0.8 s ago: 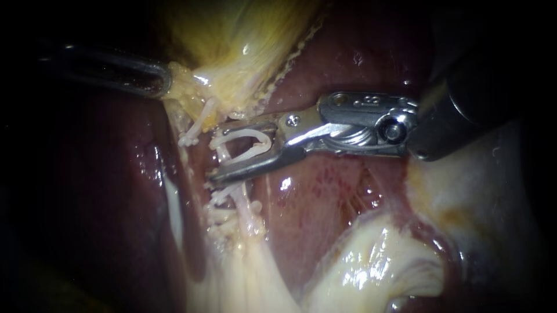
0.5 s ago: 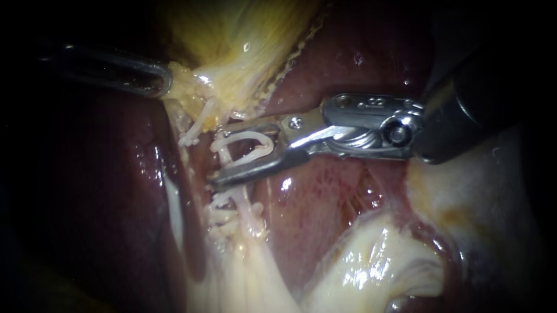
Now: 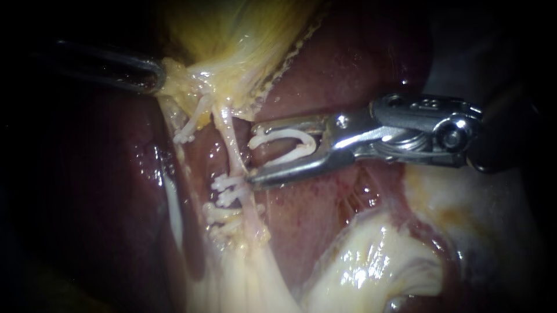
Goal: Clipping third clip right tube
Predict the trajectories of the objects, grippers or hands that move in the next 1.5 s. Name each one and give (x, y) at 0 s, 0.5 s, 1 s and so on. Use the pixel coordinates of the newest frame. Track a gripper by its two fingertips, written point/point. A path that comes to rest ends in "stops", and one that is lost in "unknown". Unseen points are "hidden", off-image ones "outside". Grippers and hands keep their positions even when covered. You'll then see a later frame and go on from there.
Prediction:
white surgical clip: (283, 146) (259, 139) (244, 133) (229, 126)
right gripper: (252, 128)/(246, 178) (229, 123)/(224, 165) (212, 125)/(207, 153) (195, 127)/(191, 140)

